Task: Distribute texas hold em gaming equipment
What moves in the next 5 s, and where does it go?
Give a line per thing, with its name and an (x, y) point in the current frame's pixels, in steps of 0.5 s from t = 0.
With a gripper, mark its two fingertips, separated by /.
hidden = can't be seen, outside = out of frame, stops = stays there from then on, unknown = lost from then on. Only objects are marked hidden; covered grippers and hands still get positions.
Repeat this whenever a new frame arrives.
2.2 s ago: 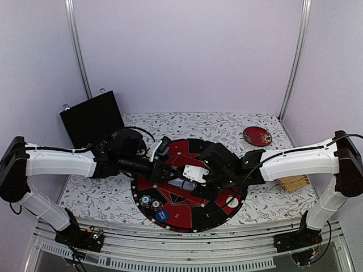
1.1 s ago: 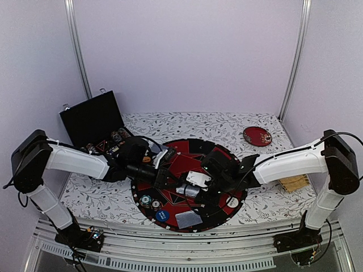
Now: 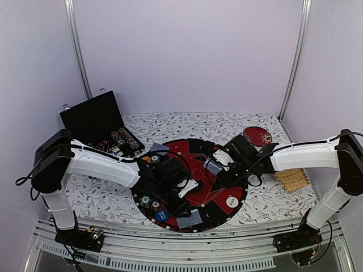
deck of blue-backed cards: (215, 167) (217, 167) (218, 167) (218, 166) (217, 166) (210, 166) (189, 170) (184, 175) (184, 175) (184, 177) (182, 178)
blue-backed playing card: (189, 219) (192, 221) (185, 222) (176, 221) (177, 217) stops
blue-backed playing card: (214, 166) (217, 166) (217, 166) (217, 166) (217, 165) (209, 165) (186, 168) (181, 172) (182, 172) (181, 172) (180, 170)
left gripper: (191, 210)/(188, 216) (191, 213)/(186, 220) (182, 215)/(177, 221) (172, 215)/(169, 220) (174, 208)/(171, 214) (179, 193)/(176, 200) (179, 173)/(176, 178) (180, 168)/(178, 173) (183, 171)/(180, 177) (182, 171)/(180, 179) (180, 168)/(178, 177)
right gripper: (212, 157)/(214, 171) (215, 157)/(217, 171) (216, 156)/(217, 171) (216, 156)/(217, 171) (216, 155)/(217, 170) (208, 154)/(210, 171) (183, 158)/(188, 174) (176, 161)/(184, 179) (177, 161)/(184, 179) (176, 163)/(183, 180) (173, 164)/(180, 181)

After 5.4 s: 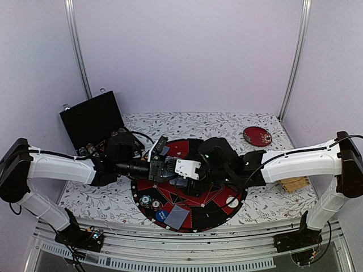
left gripper: (178, 165)/(177, 176) (178, 169)/(177, 175) (178, 169)/(177, 175) (179, 171)/(177, 177) (179, 173)/(178, 180) (179, 172)/(177, 179) (177, 170)/(175, 176) (174, 169)/(173, 174) (175, 168)/(173, 173) (178, 169)/(176, 173) (181, 169)/(178, 174)

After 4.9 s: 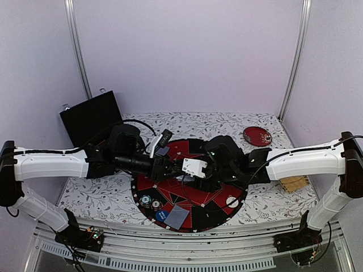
blue-backed playing card: (181, 173) (181, 173) (181, 173) (181, 172) (179, 167) (168, 155) (150, 129) (149, 134) (156, 144) (158, 147) (160, 148)
left gripper: (181, 169)/(179, 174) (178, 168)/(177, 173) (176, 168)/(174, 172) (173, 169)/(172, 171) (170, 165)/(169, 168) (157, 154)/(157, 157) (141, 128)/(141, 130) (143, 131)/(142, 133) (149, 141)/(148, 142) (152, 144)/(150, 146) (153, 145)/(151, 147)
right gripper: (176, 164)/(182, 177) (175, 165)/(182, 178) (175, 165)/(181, 178) (174, 165)/(181, 178) (175, 164)/(182, 178) (179, 161)/(185, 175) (181, 160)/(186, 174) stops

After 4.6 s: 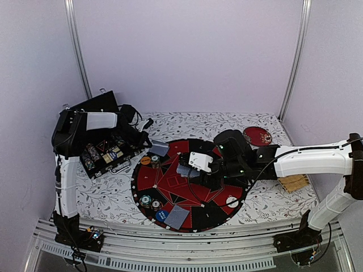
deck of blue-backed cards: (189, 170) (189, 170) (189, 170) (189, 171) (188, 171) (185, 169) (184, 167) (184, 167) (185, 168) (191, 160) (197, 156)
blue-backed playing card: (188, 169) (188, 169) (188, 169) (188, 170) (188, 171) (184, 168) (182, 166) (181, 165) (178, 160) (166, 153) (164, 182)
left gripper: (152, 144)/(150, 147) (154, 145)/(151, 147) (154, 143)/(150, 145) (156, 121)/(155, 123) (169, 152)/(169, 156) (179, 157)/(177, 162) (178, 155)/(176, 159) (175, 153)/(174, 157) (173, 152)/(172, 155) (157, 149)/(156, 152) (154, 181)/(154, 184)
right gripper: (182, 158)/(187, 173) (182, 158)/(187, 173) (182, 158)/(187, 173) (182, 159)/(187, 173) (182, 159)/(187, 174) (179, 157)/(184, 171) (178, 155)/(184, 170) (178, 155)/(184, 169) (179, 156)/(184, 170) (186, 147)/(190, 163) (193, 142)/(197, 160)

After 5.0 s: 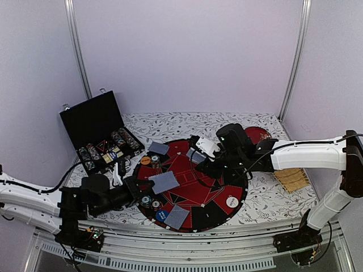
deck of blue-backed cards: (197, 156) (204, 159) (206, 158) (207, 157) (206, 158) (204, 160) (200, 160) (192, 154) (190, 155) (189, 156) (188, 157)
blue-backed playing card: (164, 182) (171, 206) (166, 216) (170, 216) (173, 217) stops
blue-backed playing card: (197, 155) (204, 159) (206, 158) (206, 156) (206, 157) (203, 159) (199, 159) (192, 153) (189, 153) (187, 154) (186, 155)
left gripper: (154, 182)/(154, 184) (163, 208)/(163, 211) (158, 220)/(160, 223) (162, 218)/(165, 222) (162, 221)/(170, 223) (162, 212)/(167, 215) (166, 178)/(166, 183) (180, 145)/(180, 149) stops
right gripper: (193, 142)/(197, 160) (201, 145)/(204, 163) (204, 143)/(206, 162) (205, 142)/(206, 160) (204, 143)/(206, 161) (201, 145)/(203, 163) (196, 145)/(199, 164) (188, 140)/(192, 159) (186, 139)/(189, 159) (184, 140)/(188, 160) (183, 141)/(187, 161)

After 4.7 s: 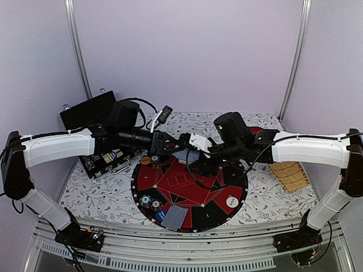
deck of blue-backed cards: (188, 156) (188, 157) (187, 158) (187, 158) (187, 159) (191, 155) (206, 150) (214, 146) (221, 142) stops
blue-backed playing card: (186, 155) (185, 155) (184, 156) (184, 156) (184, 156) (181, 146) (164, 130) (160, 148) (162, 178) hidden hidden
left gripper: (184, 144)/(182, 149) (181, 144)/(179, 149) (178, 144)/(176, 149) (179, 146)/(177, 150) (180, 148)/(178, 151) (176, 142)/(175, 144) (158, 127)/(157, 129) (156, 149)/(156, 151) (159, 182)/(161, 185) (158, 191)/(166, 192) (159, 198)/(172, 196)
right gripper: (183, 140)/(188, 160) (182, 141)/(187, 161) (182, 143)/(186, 162) (181, 143)/(186, 162) (181, 143)/(186, 163) (186, 139)/(190, 158) (202, 135)/(205, 154) (211, 131)/(214, 150) (218, 128)/(221, 146) stops

